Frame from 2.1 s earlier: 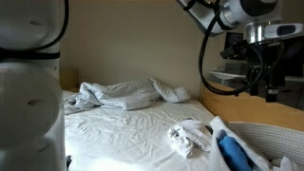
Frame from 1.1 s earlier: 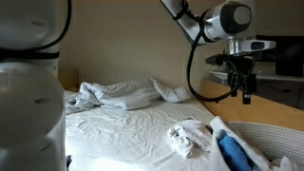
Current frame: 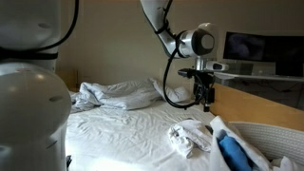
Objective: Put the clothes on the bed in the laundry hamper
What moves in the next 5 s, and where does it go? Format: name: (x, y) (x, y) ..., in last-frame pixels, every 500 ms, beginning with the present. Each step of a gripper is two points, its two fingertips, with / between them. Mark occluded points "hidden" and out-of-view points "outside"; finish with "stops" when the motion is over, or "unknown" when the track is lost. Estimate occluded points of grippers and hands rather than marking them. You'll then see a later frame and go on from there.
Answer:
gripper: (206, 112)/(198, 105) (203, 112)/(195, 105) (182, 116)/(176, 109) (176, 119)/(170, 112) (177, 129)/(171, 122) (174, 132)/(169, 125) (175, 129)/(169, 122) (188, 136)/(181, 130) (189, 137)/(183, 129) (163, 129)/(159, 122) (179, 132)/(175, 125)

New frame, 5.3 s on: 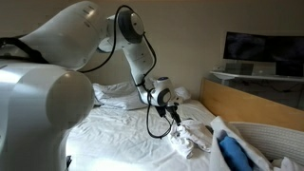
white garment: (190, 136) (190, 136) (190, 136) (190, 137) (190, 136) (192, 135) (197, 135) (201, 125) (202, 119) (203, 113) (203, 107)
gripper: (179, 126)/(174, 119) (177, 124)/(172, 116) (176, 129)/(172, 122) (180, 132)/(176, 125) (182, 132)/(180, 129) (188, 127)/(188, 126) (204, 119)/(203, 119) (206, 107)/(205, 107) (211, 91)/(210, 92) (209, 93)/(208, 93) (208, 88)/(207, 88)

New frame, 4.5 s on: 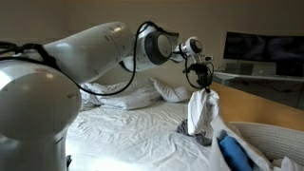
white garment: (203, 112) (204, 107) (205, 105) (206, 104) (209, 103) (207, 100) (205, 99) (215, 94) (241, 101) (235, 101) (235, 99)
gripper: (209, 93)/(208, 93) (208, 88)/(207, 87) (208, 86)/(207, 85) (208, 87)/(208, 86) (214, 82)/(214, 81) (211, 83)/(210, 82) (210, 80)/(209, 79) (220, 70)/(219, 70) (249, 74)/(246, 74) (242, 74)/(240, 74) (242, 73)/(240, 73)

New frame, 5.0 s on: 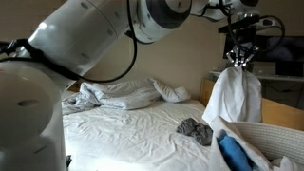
white garment: (235, 99) (249, 77) (277, 64) (300, 60) (297, 135) (295, 161) stops
gripper: (242, 73)/(240, 73) (253, 41)/(250, 42) (300, 11)/(295, 13) outside outside outside (264, 54)/(239, 56) (222, 79)/(207, 75) (223, 80)/(208, 75) (216, 97)/(199, 93) (204, 109)/(189, 104)

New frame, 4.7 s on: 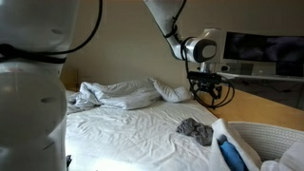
gripper: (212, 105)/(195, 100) (204, 109)/(189, 104) (202, 110)/(187, 105) (188, 123)/(175, 118) (187, 135)/(174, 131) (197, 124)/(186, 123) (196, 142)/(185, 141) (197, 140)/(186, 139) (209, 131)/(199, 131) (210, 141)/(205, 142) (208, 146)/(201, 146)

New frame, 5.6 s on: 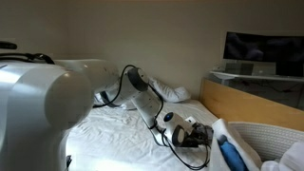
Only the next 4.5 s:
gripper: (207, 141)/(195, 141) (204, 140)/(193, 140) (205, 142)/(194, 142) (206, 145)/(200, 145) (204, 145)/(203, 145) (205, 142)/(204, 142) (200, 130)/(199, 130) (197, 127)/(196, 127) (198, 119)/(197, 120) (192, 132)/(186, 134)

